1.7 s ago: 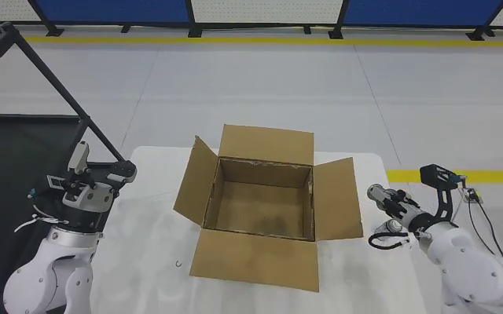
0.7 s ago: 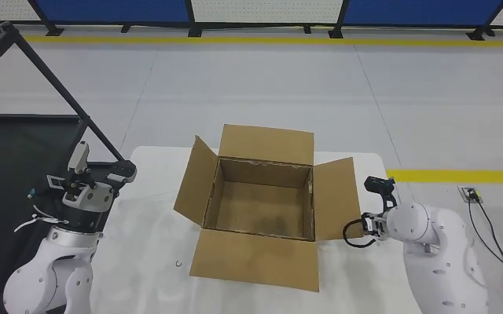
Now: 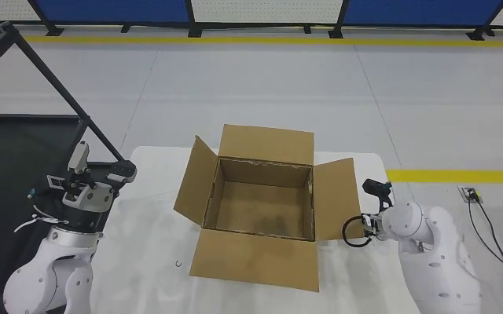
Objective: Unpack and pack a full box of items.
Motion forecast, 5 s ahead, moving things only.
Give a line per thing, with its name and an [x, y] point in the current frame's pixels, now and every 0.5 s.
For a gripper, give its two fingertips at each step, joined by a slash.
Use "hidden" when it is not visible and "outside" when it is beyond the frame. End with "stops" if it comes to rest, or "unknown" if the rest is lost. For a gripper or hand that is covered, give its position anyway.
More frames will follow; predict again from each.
robot's right gripper: [347, 221]/[365, 227] [346, 226]/[365, 230] [343, 225]/[371, 231] [337, 222]/[381, 232] [348, 221]/[392, 234] [356, 227]/[395, 235] [365, 217]/[394, 224] [373, 244]/[392, 226] [362, 253]/[385, 231] [340, 258]/[359, 233] [338, 227]/[338, 226]

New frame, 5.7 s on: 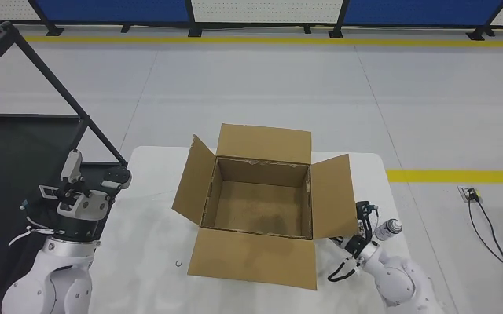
round silver metal part: [358, 231] [358, 231] [358, 231] [358, 231] [358, 231] [356, 230] [365, 224] [378, 218] [384, 210] [336, 207] [263, 211]
robot's left gripper: [124, 170]/[70, 152] [121, 171]/[65, 153] [118, 172]/[61, 156] [126, 172]/[72, 154] [133, 172]/[81, 154] [129, 173]/[70, 154] [126, 174]/[66, 155] [127, 173]/[69, 153] [126, 171]/[66, 152] [109, 174]/[42, 159] [98, 179]/[25, 167]
robot's right gripper: [314, 212]/[314, 212] [308, 213]/[308, 212] [316, 210]/[316, 210] [356, 233]/[359, 231] [342, 254]/[379, 234] [339, 239]/[370, 226] [335, 234]/[368, 221] [348, 225]/[363, 220] [397, 204]/[418, 200] [316, 215]/[336, 200] [242, 210]/[257, 195]

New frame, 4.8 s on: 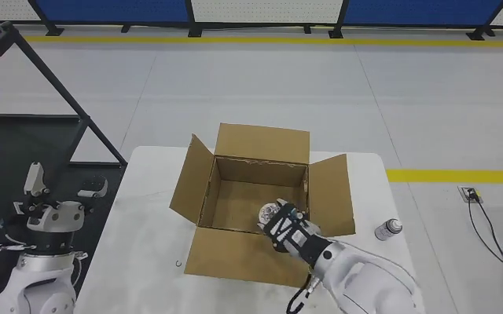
round silver metal part: [270, 214] [252, 208] [246, 197] [240, 192] [244, 196] [247, 200] [249, 201] stops
robot's left gripper: [101, 178]/[30, 165] [88, 182]/[13, 171] [97, 177]/[26, 163] [91, 180]/[17, 168] [92, 180]/[19, 168] [87, 179]/[11, 167] [95, 177]/[21, 164] [106, 177]/[37, 162] [123, 175]/[62, 157] [140, 174]/[87, 153] [143, 174]/[92, 153]
robot's right gripper: [260, 221]/[276, 204] [238, 208]/[253, 194] [241, 197]/[256, 186] [231, 193]/[244, 182] [237, 196]/[250, 187] [227, 203]/[258, 181] [225, 194]/[260, 171] [264, 179]/[312, 162] [365, 181]/[422, 189] [392, 217]/[442, 236] [373, 221]/[415, 234]

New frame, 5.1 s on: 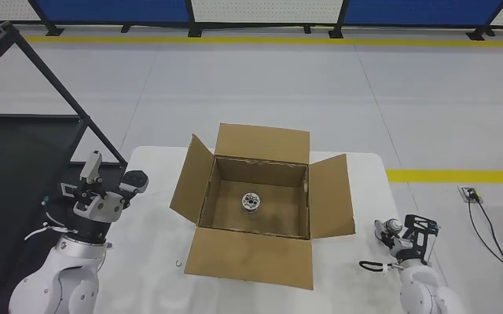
small spray can: [388, 229] [383, 206] [344, 191] [282, 181] [266, 178] [274, 187] [274, 192] [274, 197] stops
robot's left gripper: [142, 174]/[91, 153] [140, 173]/[88, 152] [123, 175]/[61, 157] [109, 175]/[42, 160] [104, 176]/[35, 161] [109, 175]/[41, 160] [111, 175]/[46, 159] [112, 174]/[47, 158] [111, 174]/[45, 158] [114, 174]/[51, 157] [139, 181]/[95, 153]
robot's right gripper: [373, 220]/[412, 232] [386, 204]/[399, 207] [330, 175]/[347, 171] [268, 178]/[284, 170] [257, 179]/[269, 174] [266, 189]/[277, 184] [262, 194]/[279, 187] [259, 198]/[282, 187] [251, 194]/[286, 179] [245, 200]/[289, 174] [257, 189]/[297, 169]

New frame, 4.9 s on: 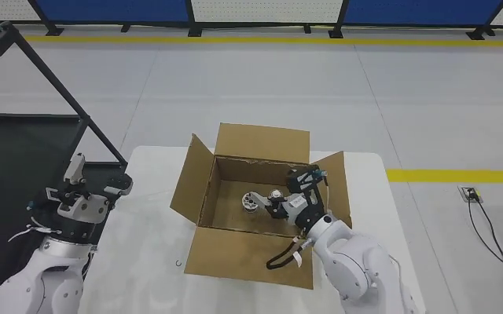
robot's left gripper: [127, 178]/[75, 155] [164, 187]/[143, 151] [186, 189]/[177, 154] [209, 188]/[213, 156] [224, 192]/[233, 160] [228, 198]/[242, 168] [230, 202]/[246, 173] [231, 201]/[247, 172] [229, 182]/[230, 151] [163, 205]/[135, 175] [159, 247]/[148, 218]
robot's right gripper: [248, 196]/[291, 173] [334, 169]/[351, 166] [336, 170]/[350, 180] [290, 180]/[305, 180] [266, 182]/[284, 185] [261, 194]/[280, 191] [259, 195]/[279, 191] [259, 195]/[279, 191] [273, 187]/[287, 179] [283, 180]/[295, 175] [299, 148]/[312, 153]

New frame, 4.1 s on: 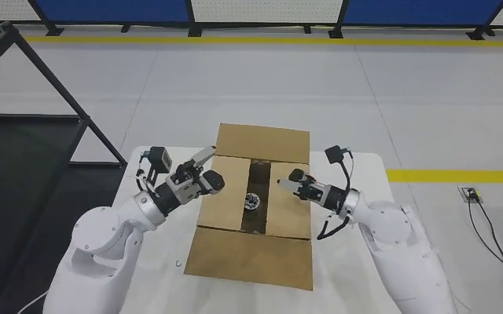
robot's left gripper: [220, 179]/[212, 146] [158, 219]/[133, 189] [161, 251]/[151, 222] [162, 260]/[153, 231] [163, 260]/[154, 231] [175, 268]/[178, 242] [188, 262]/[189, 236] [192, 221]/[185, 193] [207, 197]/[203, 168] [215, 190]/[216, 160] [220, 186]/[224, 158]
robot's right gripper: [278, 182]/[292, 176] [283, 180]/[295, 175] [301, 141]/[315, 149] [301, 131]/[315, 144] [310, 126]/[311, 141] [318, 131]/[311, 137] [304, 147]/[303, 144] [304, 150]/[305, 149] [294, 153]/[299, 162] [286, 155]/[291, 171] [285, 163]/[288, 181]

